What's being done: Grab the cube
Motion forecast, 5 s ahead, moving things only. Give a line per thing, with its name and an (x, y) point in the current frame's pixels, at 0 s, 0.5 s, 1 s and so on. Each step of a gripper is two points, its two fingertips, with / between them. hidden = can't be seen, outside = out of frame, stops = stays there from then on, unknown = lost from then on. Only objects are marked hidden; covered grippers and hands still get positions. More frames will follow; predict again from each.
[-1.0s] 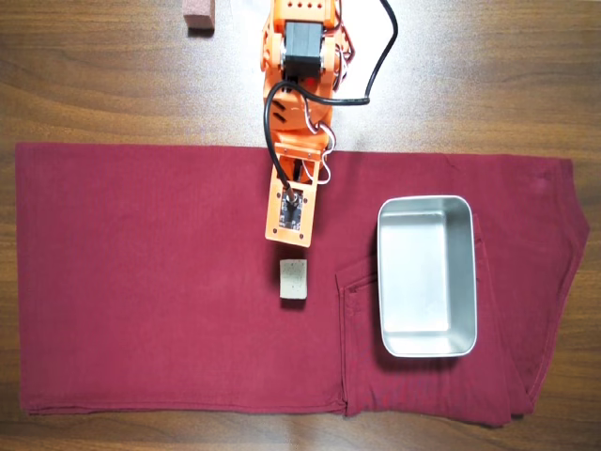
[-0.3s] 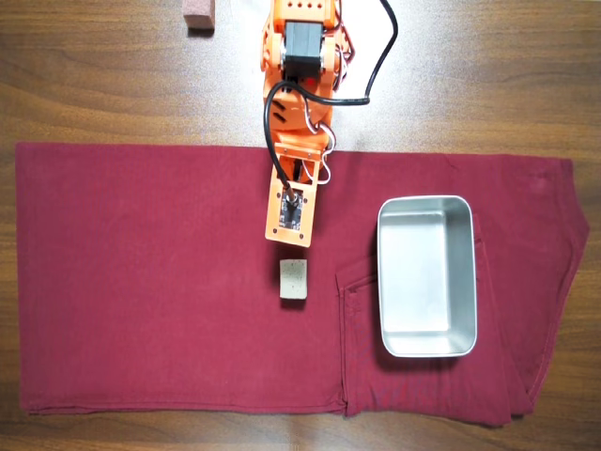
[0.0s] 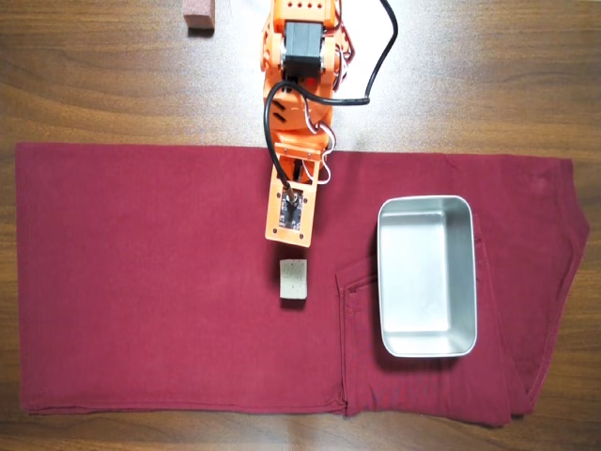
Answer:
beige cube: (293, 279) (293, 279) hidden hidden hidden hidden (417, 279) stops
orange gripper: (288, 224)/(296, 225) (269, 278)/(300, 280) (274, 279)/(309, 281) (316, 284)/(343, 282) (403, 291)/(433, 278) (362, 301)/(388, 296) (285, 241)/(294, 241) (287, 224)/(295, 225) stops

